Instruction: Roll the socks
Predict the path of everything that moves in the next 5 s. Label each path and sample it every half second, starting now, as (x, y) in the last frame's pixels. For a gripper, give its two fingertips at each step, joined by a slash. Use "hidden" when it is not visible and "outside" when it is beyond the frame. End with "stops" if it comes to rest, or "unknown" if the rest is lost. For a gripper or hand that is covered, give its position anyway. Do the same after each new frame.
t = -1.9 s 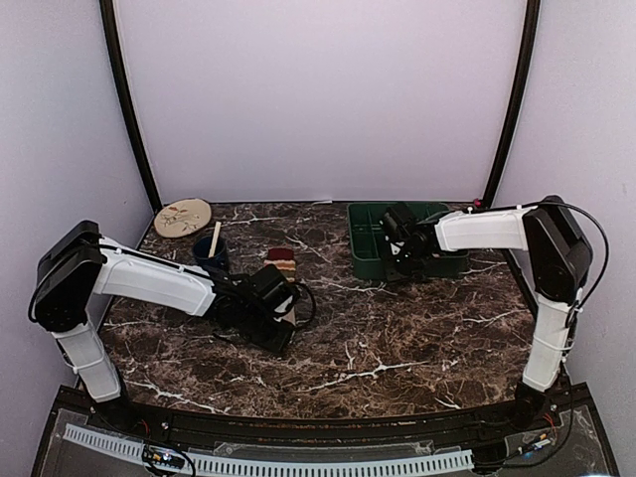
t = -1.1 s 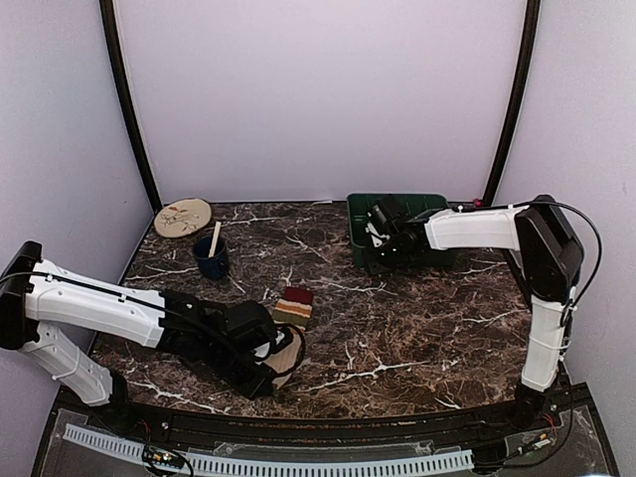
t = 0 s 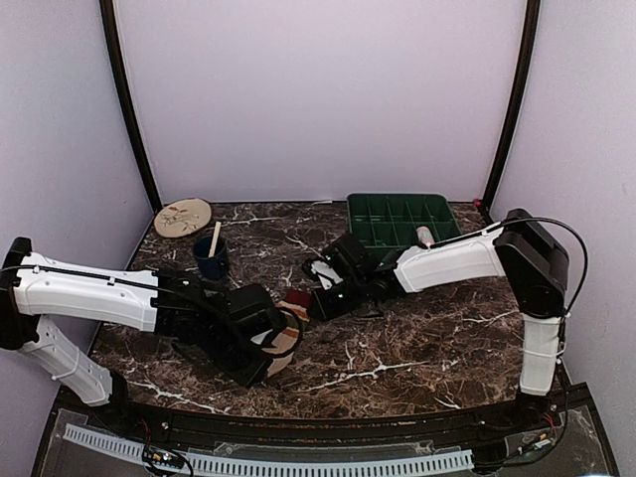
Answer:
tan striped sock: (286, 333) (287, 330) (288, 330) (289, 331) (289, 331) (291, 328) (296, 326) (296, 326) (299, 318) stops
left gripper: (257, 384)/(264, 378) (264, 378)/(271, 372) (267, 370)/(274, 364) (271, 349)/(278, 343) (277, 330)/(284, 324) (283, 320)/(290, 315) (287, 316)/(294, 311) (288, 315)/(295, 310) (299, 299)/(305, 294) stops
right gripper: (314, 321)/(308, 309) (301, 326)/(296, 315) (297, 343)/(294, 333) (299, 348)/(296, 339) (302, 351)/(300, 341) (308, 348)/(306, 339) (314, 343)/(312, 334) (315, 342)/(313, 333) (318, 341)/(317, 332) (320, 341)/(319, 332) (327, 333)/(325, 322)

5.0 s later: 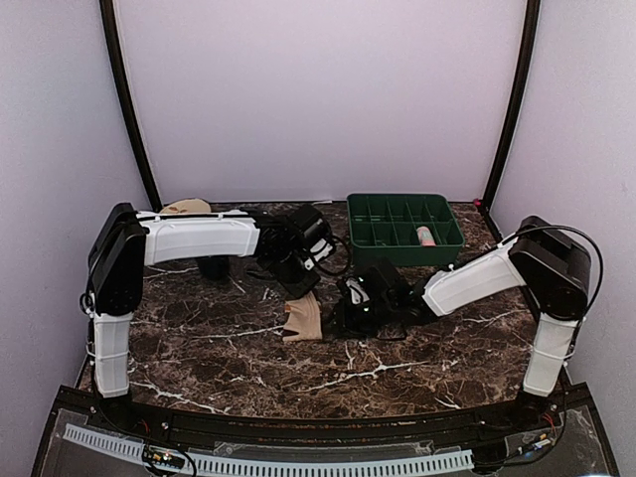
left gripper: (301, 296)/(307, 292) (300, 296)/(306, 292) (295, 297)/(301, 293) (293, 297)/(299, 293) (296, 300)/(302, 296) (296, 273)/(303, 265) (282, 306)/(289, 291) (260, 307)/(268, 290) (248, 297)/(258, 279) (251, 296)/(261, 276) (251, 294)/(262, 275)
right gripper: (327, 333)/(325, 322) (333, 330)/(331, 319) (317, 334)/(316, 324) (314, 331)/(313, 322) (334, 329)/(329, 315) (335, 344)/(327, 334) (321, 346)/(311, 335) (313, 347)/(303, 334) (312, 345)/(301, 333) (318, 346)/(307, 336) (319, 348)/(308, 338)

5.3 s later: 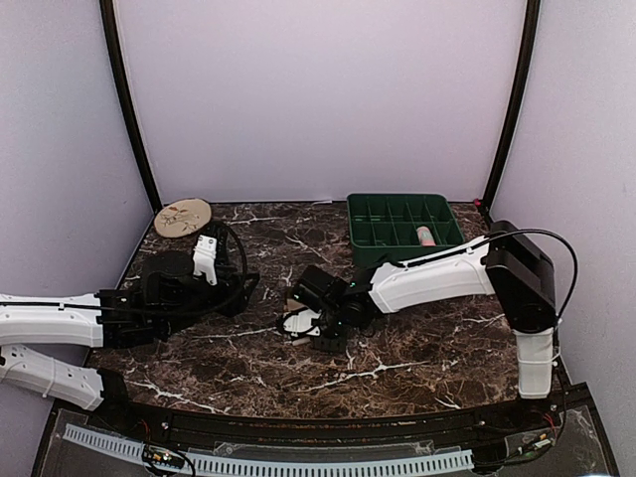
tan striped sock: (301, 316) (294, 322) (299, 336) (302, 335) (303, 336) (301, 339) (300, 342) (300, 343) (303, 347) (307, 349) (308, 350)
left gripper: (249, 294)/(259, 276) (244, 303)/(253, 284) (250, 332)/(261, 317) (276, 347)/(283, 331) (302, 355)/(304, 340) (314, 354)/(312, 339) (313, 353)/(312, 338) (314, 354)/(313, 339) (315, 355)/(315, 341) (317, 357)/(318, 343) (303, 364)/(315, 348)
right gripper: (314, 346)/(304, 336) (308, 340)/(299, 333) (311, 355)/(304, 351) (313, 355)/(307, 351) (316, 353)/(308, 350) (317, 354)/(309, 349) (316, 356)/(308, 351) (315, 358)/(308, 353) (314, 361)/(306, 357) (314, 365)/(306, 360) (319, 364)/(311, 359)

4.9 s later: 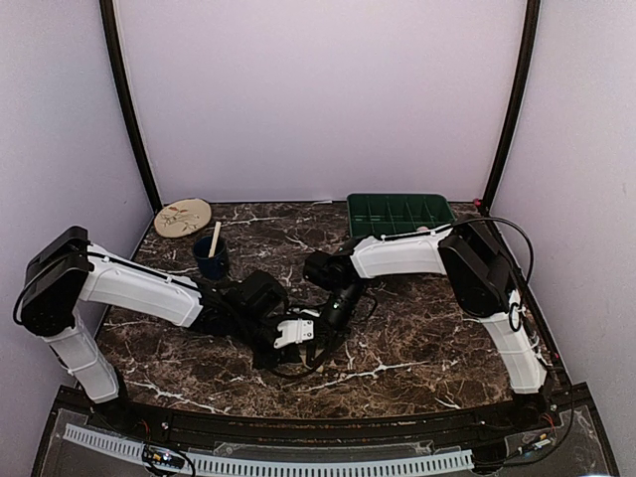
left gripper: (303, 364)/(316, 347) (299, 367)/(309, 353) (298, 368)/(306, 359) (299, 368)/(305, 365) stops
right gripper: (318, 365)/(310, 360) (327, 356)/(319, 349) (339, 348)/(332, 341) (349, 346)/(343, 340) (335, 374)/(328, 368) (315, 397)/(307, 392) (306, 399)/(297, 394) (304, 397)/(295, 392) (311, 387)/(302, 381) (324, 368)/(316, 361) (340, 350)/(333, 341)

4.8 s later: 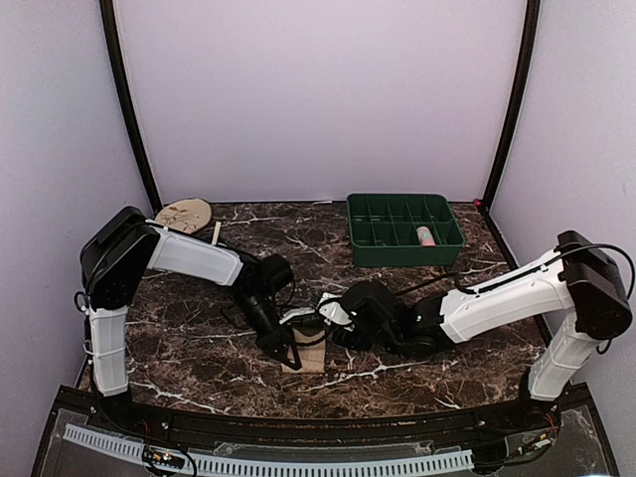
tan striped sock: (304, 351) (305, 350) (305, 349) (305, 347) (305, 347) (305, 346) (306, 343) (305, 343) (300, 348) (293, 344) (289, 341)
left gripper: (295, 370)/(300, 367) (296, 368)/(301, 365) (297, 367)/(302, 364) (297, 367)/(302, 364) (297, 367)/(302, 364) (297, 367)/(302, 364) (297, 365)/(302, 361) (295, 358)/(300, 354) (291, 348)/(296, 343) (280, 335)/(286, 329) (266, 339)/(273, 331)
right gripper: (339, 346)/(332, 338) (339, 363)/(331, 354) (333, 388)/(324, 382) (330, 392)/(320, 386) (331, 389)/(320, 383) (332, 388)/(322, 380) (332, 384)/(322, 376) (328, 379)/(319, 370) (321, 373)/(312, 363) (314, 366)/(304, 356) (309, 360)/(299, 352)

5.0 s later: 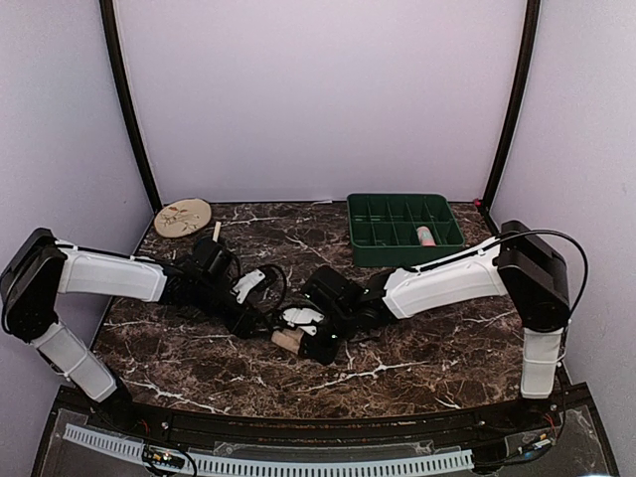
tan striped sock: (289, 341) (293, 344) (294, 350) (294, 357) (294, 363) (297, 367) (302, 366) (309, 368) (312, 366) (311, 364) (310, 360)
left gripper: (266, 339)/(273, 331) (263, 341)/(270, 334) (268, 353)/(279, 341) (275, 366)/(291, 348) (280, 378)/(301, 356) (282, 378)/(302, 364) (288, 376)/(303, 365) (292, 379)/(300, 373) stops
right gripper: (309, 360)/(299, 352) (311, 364)/(302, 360) (313, 368)/(304, 366) (314, 373)/(305, 371) (316, 377)/(307, 375) (317, 378)/(308, 375) (321, 376)/(313, 372) (334, 363)/(325, 356) (353, 339)/(340, 333) (393, 304)/(375, 277) (376, 341)/(361, 322)

